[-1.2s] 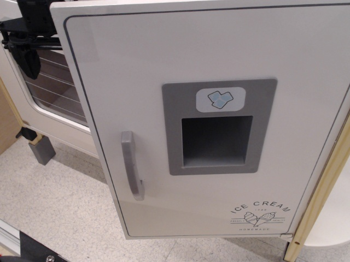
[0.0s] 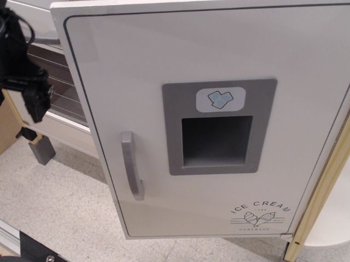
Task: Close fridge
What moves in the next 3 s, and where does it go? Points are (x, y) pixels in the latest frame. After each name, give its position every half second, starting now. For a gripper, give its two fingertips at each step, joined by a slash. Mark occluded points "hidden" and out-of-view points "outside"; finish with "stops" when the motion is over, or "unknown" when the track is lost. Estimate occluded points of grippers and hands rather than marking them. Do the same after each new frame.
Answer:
white toy fridge door: (209, 111) (209, 111) (209, 111) (216, 100) (225, 87) (231, 81) (231, 81)
black robot gripper: (0, 109)/(38, 122) (15, 124)/(56, 136) (30, 138)/(73, 151) (61, 108)/(107, 118) (83, 76)/(129, 81) (94, 61)/(138, 63) (101, 55)/(143, 55)

